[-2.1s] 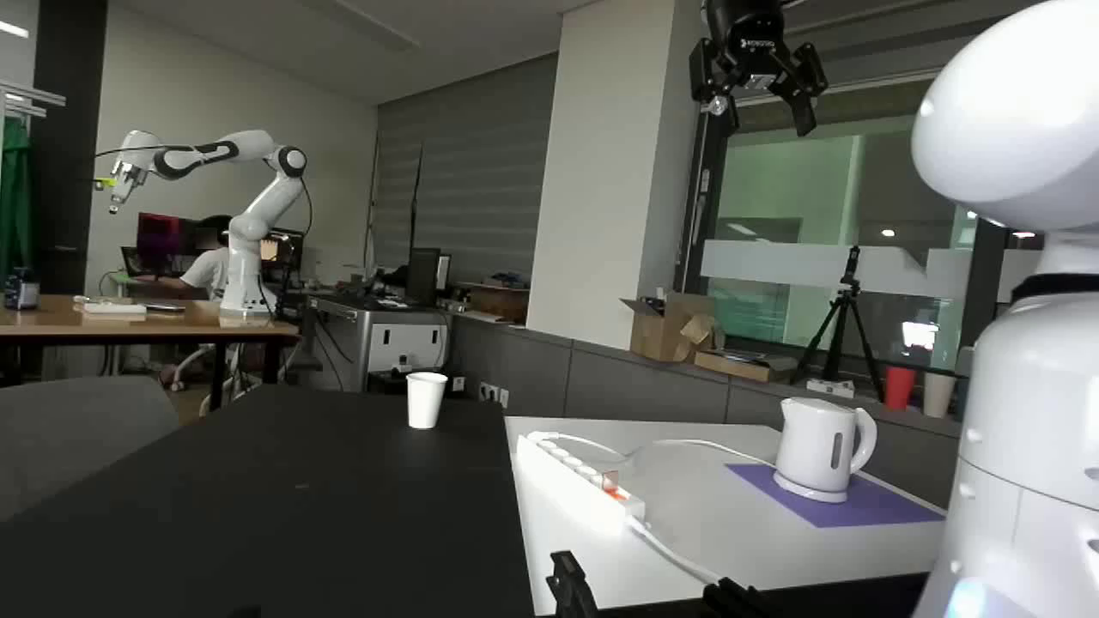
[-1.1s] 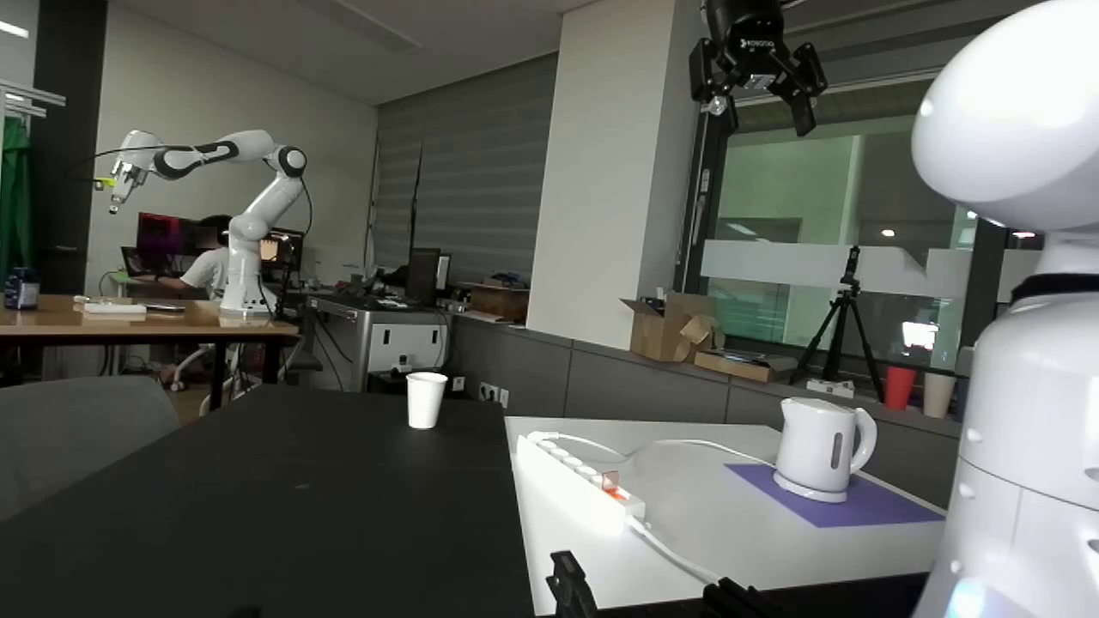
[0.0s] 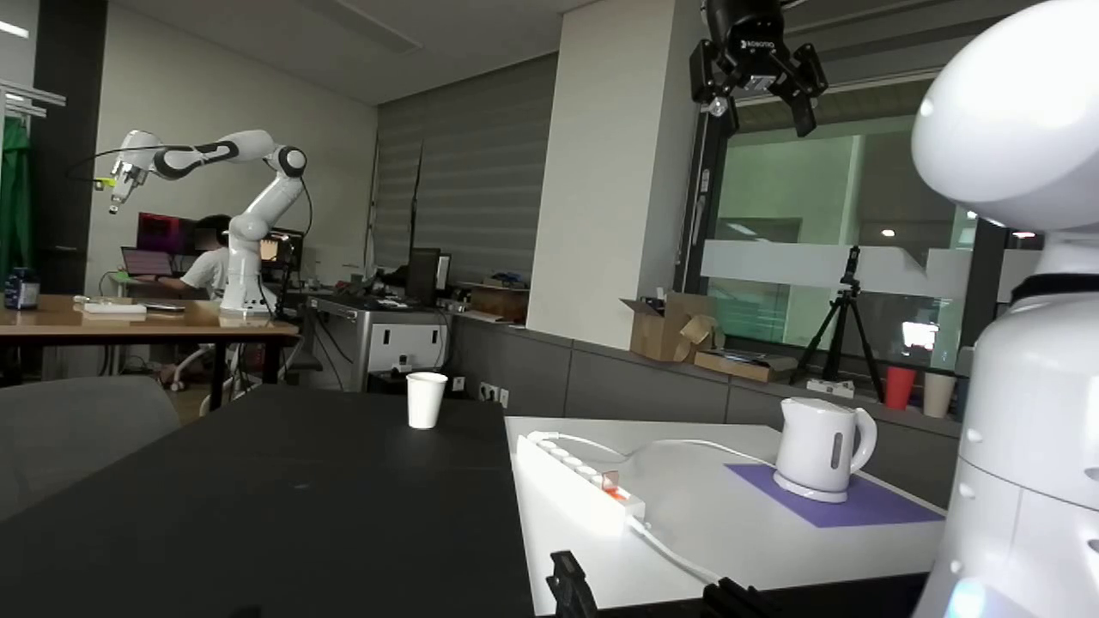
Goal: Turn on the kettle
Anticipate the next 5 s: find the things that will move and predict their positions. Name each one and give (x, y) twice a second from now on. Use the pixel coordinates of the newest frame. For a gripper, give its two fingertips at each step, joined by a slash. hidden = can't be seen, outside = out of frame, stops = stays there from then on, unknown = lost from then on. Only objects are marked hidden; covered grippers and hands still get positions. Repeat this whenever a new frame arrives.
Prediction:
gripper: (801, 134)/(733, 134) (813, 175)/(749, 179) (833, 215)/(769, 218) (833, 217)/(769, 220) (833, 217)/(769, 220) (877, 229)/(825, 234) (912, 245)/(892, 247) (920, 255)/(919, 255) stops

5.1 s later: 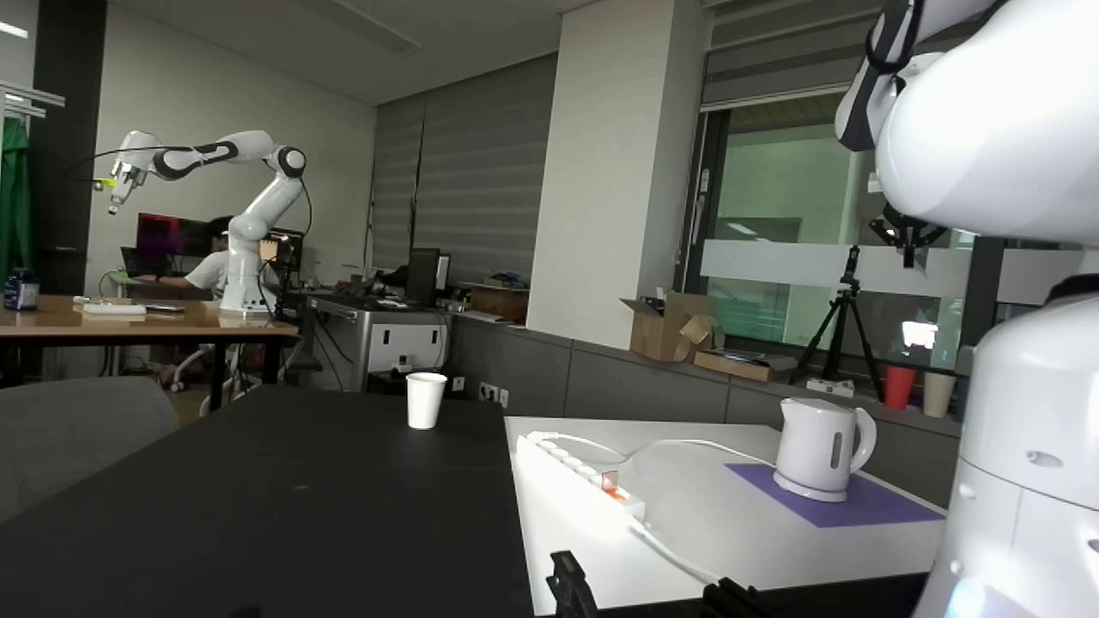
gripper: (911, 264)/(911, 264) (905, 321)/(905, 321) (917, 370)/(917, 369) (896, 390)/(895, 390) (867, 398)/(866, 398) (859, 404)/(858, 404) (869, 402)/(869, 402) (878, 407)/(878, 407) (874, 410)/(874, 410) stops

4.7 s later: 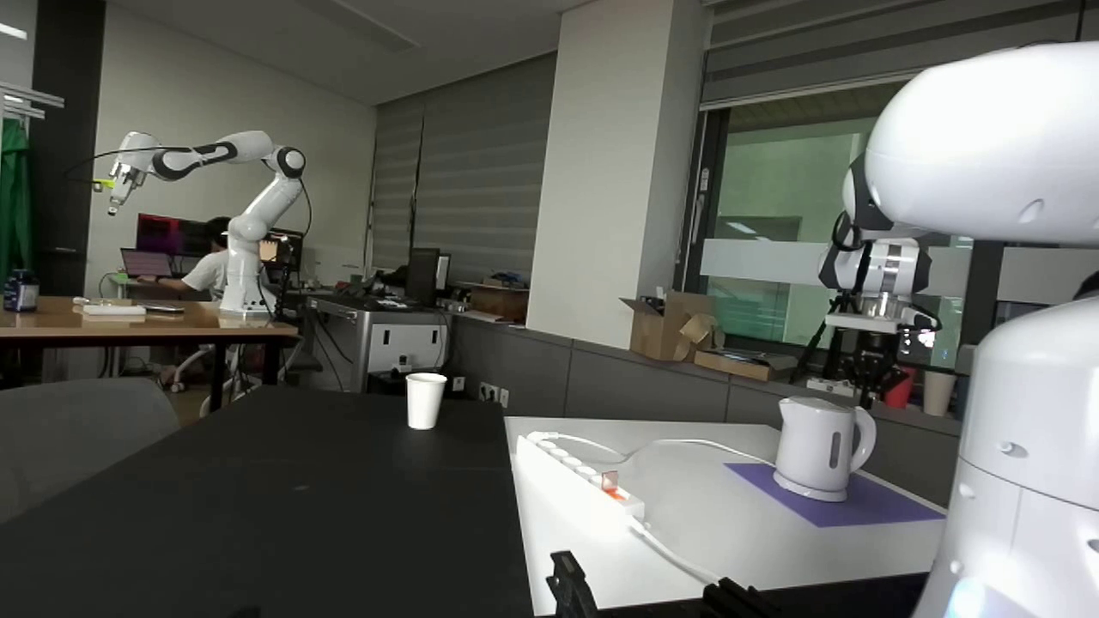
gripper: (868, 409)/(867, 409) (865, 407)/(864, 407) (851, 403)/(851, 403) (839, 400)/(839, 400) (843, 372)/(843, 372) (840, 345)/(839, 345) (833, 332)/(829, 333) (846, 322)/(819, 326) (853, 313)/(809, 322) stops

